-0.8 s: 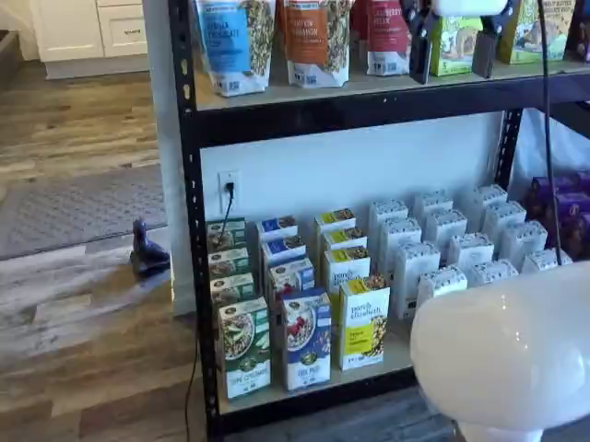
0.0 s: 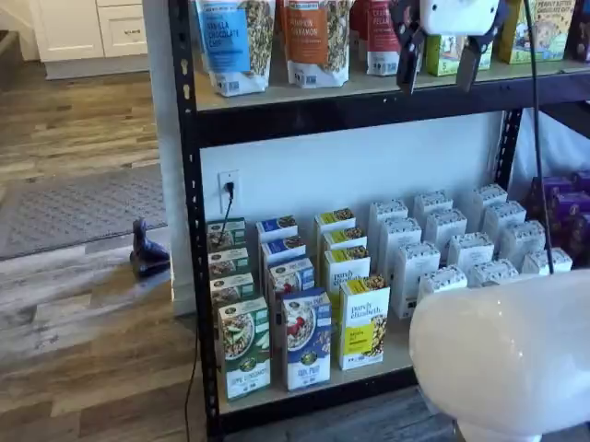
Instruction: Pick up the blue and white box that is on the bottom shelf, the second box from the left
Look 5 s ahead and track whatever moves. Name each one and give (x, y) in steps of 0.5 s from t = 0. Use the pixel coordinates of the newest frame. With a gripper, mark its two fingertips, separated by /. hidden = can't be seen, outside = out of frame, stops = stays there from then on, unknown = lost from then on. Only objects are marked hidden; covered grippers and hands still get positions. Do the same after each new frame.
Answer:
white robot gripper with black fingers: (407, 93)/(466, 91) (395, 131)/(452, 122) (381, 171)/(436, 163) (369, 212)/(421, 202) (354, 253)/(404, 244) (343, 292)/(390, 283) (341, 319)/(388, 310) (331, 339)/(375, 330) (326, 345)/(368, 336) (318, 331)/(359, 321) (311, 320)/(349, 311)

